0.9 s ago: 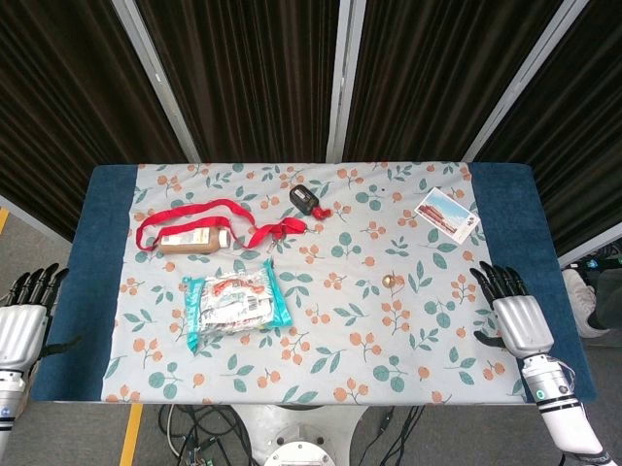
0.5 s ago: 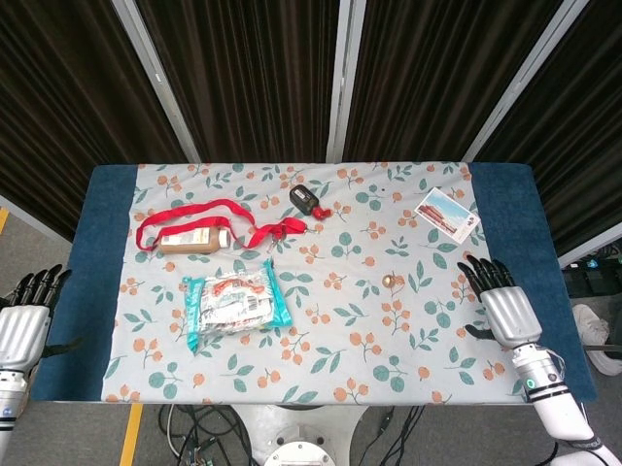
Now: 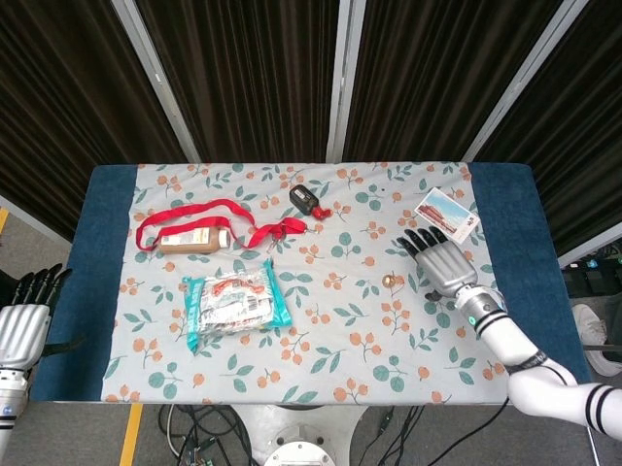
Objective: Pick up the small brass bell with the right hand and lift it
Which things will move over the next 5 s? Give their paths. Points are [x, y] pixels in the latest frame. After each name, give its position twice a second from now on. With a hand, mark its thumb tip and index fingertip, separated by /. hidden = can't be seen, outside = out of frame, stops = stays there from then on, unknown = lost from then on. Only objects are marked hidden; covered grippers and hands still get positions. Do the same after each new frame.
right robot hand: [426, 296]/[398, 239] [399, 290]/[366, 238] [398, 290]/[371, 246] [396, 288]/[375, 254] [394, 287]/[378, 260] [393, 285]/[381, 265] [393, 284]/[385, 270] [392, 282]/[387, 273] [392, 282]/[388, 277] stops

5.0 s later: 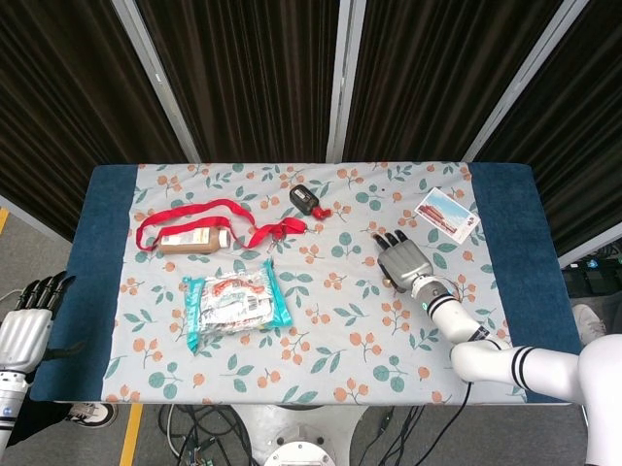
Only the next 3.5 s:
small brass bell: [389, 282] [384, 273] [374, 251] [380, 240] [392, 263] [400, 286] stops
right robot hand: [392, 282]/[388, 278] [388, 274]/[384, 269] [378, 250]/[374, 245] [384, 241]/[379, 235] [396, 264]/[392, 258] [402, 285]/[398, 280] stops

